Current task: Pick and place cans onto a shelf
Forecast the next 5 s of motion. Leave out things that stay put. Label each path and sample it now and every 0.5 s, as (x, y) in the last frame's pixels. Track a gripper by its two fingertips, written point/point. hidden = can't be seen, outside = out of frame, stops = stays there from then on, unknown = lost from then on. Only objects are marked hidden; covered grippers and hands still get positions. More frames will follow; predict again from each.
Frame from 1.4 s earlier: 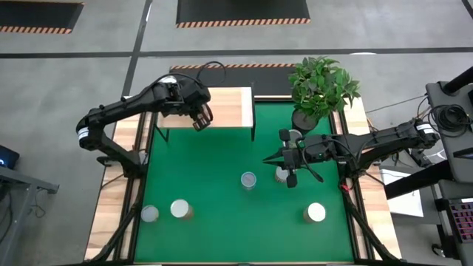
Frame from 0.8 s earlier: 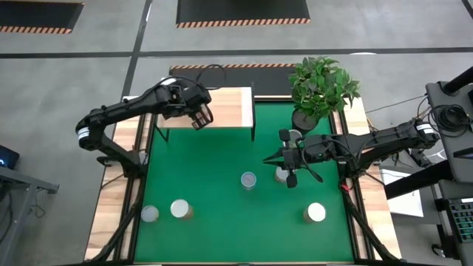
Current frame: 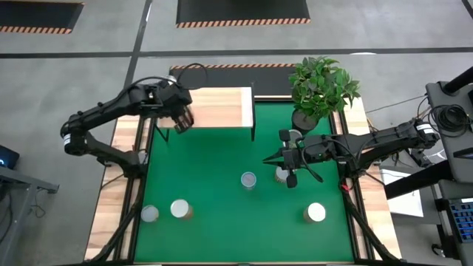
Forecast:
robot's left gripper: (183, 107)/(183, 107) (182, 116)/(182, 116) (175, 108)/(175, 108) (178, 107)/(178, 107) (172, 103)/(172, 103) (181, 104)/(181, 104) (178, 106)/(178, 106) (178, 106)/(178, 106) (170, 101)/(170, 101) (182, 105)/(182, 105) (180, 104)/(180, 104)

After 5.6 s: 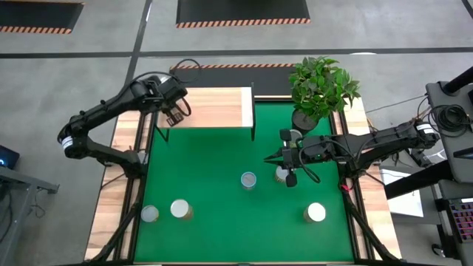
short blue can: (248, 181) (248, 181) (248, 181) (248, 181) (248, 181) (248, 181) (248, 181) hidden hidden (223, 160) hidden
robot's left gripper: (169, 100)/(169, 100) (166, 97)/(166, 97) (166, 97)/(166, 97) (165, 94)/(165, 94) (198, 139)/(198, 139) (194, 159)/(194, 159) (194, 159)/(194, 159) (194, 159)/(194, 159) (194, 159)/(194, 159) (185, 147)/(185, 147) (182, 144)/(182, 144)
robot's right gripper: (263, 161)/(263, 161) (263, 161)/(263, 161) (263, 161)/(263, 161) (263, 161)/(263, 161) (258, 173)/(258, 173) (253, 184)/(253, 184) (247, 189)/(247, 183) (249, 188)/(250, 170) (249, 189)/(249, 174) (234, 178)/(234, 163) (211, 125)/(215, 111)

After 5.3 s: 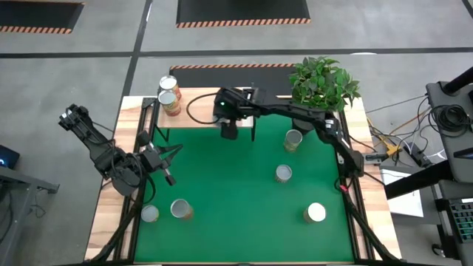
short can with orange patterned label: (283, 174) (283, 174) (283, 174) (283, 174) (283, 174) hidden hidden (283, 174) (278, 171) (277, 172) (268, 177)
robot's right gripper: (222, 124)/(224, 111) (233, 122)/(236, 109) (233, 124)/(237, 108) (235, 119)/(240, 103) (245, 163)/(248, 145) (269, 174)/(273, 158) (281, 174)/(286, 159) (283, 180)/(288, 166) (283, 182)/(287, 167) (278, 182)/(282, 168) (271, 180)/(274, 168)

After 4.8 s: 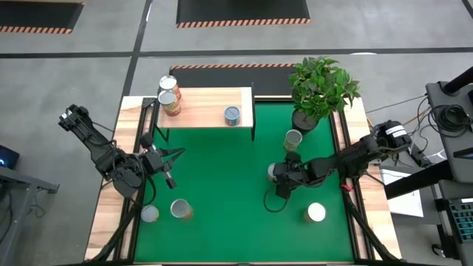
short can with orange patterned label: (275, 173) (259, 184) (255, 212) (251, 203) (246, 194) stops
robot's left gripper: (185, 148)/(185, 148) (187, 153)/(187, 153) (210, 185)/(211, 186) (221, 188)/(223, 201) (227, 189)/(229, 203) (233, 183)/(235, 195) (239, 179)/(239, 180) (241, 179)/(241, 179) (241, 184)/(241, 184) (238, 187)/(238, 187) (245, 185)/(247, 195)
robot's right gripper: (273, 181)/(277, 167) (259, 191)/(259, 180) (260, 218)/(249, 207) (249, 201)/(244, 189) (248, 201)/(243, 187) (253, 199)/(248, 183) (260, 202)/(260, 198) (254, 197)/(254, 197) (253, 185)/(253, 185) (256, 180)/(256, 180) (255, 176)/(255, 176)

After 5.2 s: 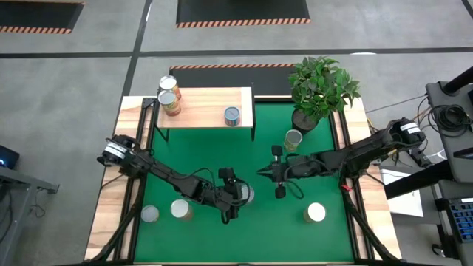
short can with orange patterned label: (246, 194) (246, 194) (246, 191) (245, 187) (235, 168) (210, 125) (208, 111) (214, 102) stops
robot's left gripper: (246, 183)/(248, 198) (245, 181)/(248, 201) (247, 183)/(250, 202) (247, 183)/(250, 199) (236, 167)/(243, 181) (205, 115)/(216, 124) (203, 101)/(214, 110) (211, 94)/(221, 103) (211, 93)/(223, 103) (209, 89)/(221, 100) (201, 126)/(213, 143)
robot's right gripper: (256, 173)/(256, 172) (260, 170)/(260, 169) (260, 170)/(260, 170) (261, 170)/(261, 170) (261, 170)/(261, 170) (261, 170)/(261, 170) (261, 170)/(261, 170) (261, 170)/(261, 170) (261, 170)/(261, 170) (261, 168)/(261, 168) (253, 158)/(253, 157)

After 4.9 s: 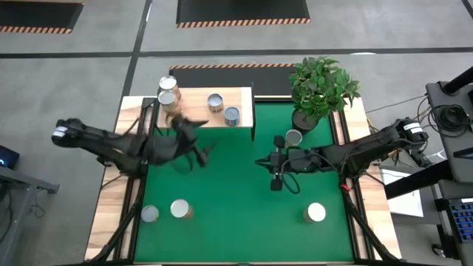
short can with orange patterned label: (215, 103) (215, 103) (215, 103) (215, 103) (220, 103) (224, 103) (228, 103) (231, 102) stops
robot's left gripper: (208, 121)/(219, 137) (186, 134)/(200, 150) (180, 130)/(195, 146) (178, 129)/(193, 145) (178, 129)/(193, 145) (178, 129)/(193, 145) (178, 129)/(193, 145) (179, 129)/(193, 145) (179, 129)/(193, 145) (179, 130)/(194, 146) (191, 142)/(202, 160)
robot's right gripper: (255, 162)/(255, 162) (237, 131)/(237, 131) (217, 97)/(217, 97) (215, 96)/(215, 96) (218, 98)/(219, 98) (223, 99)/(223, 98) (229, 99)/(229, 99) (232, 98)/(232, 98) (233, 97)/(233, 97) (232, 98)/(232, 98) (237, 152)/(237, 151)

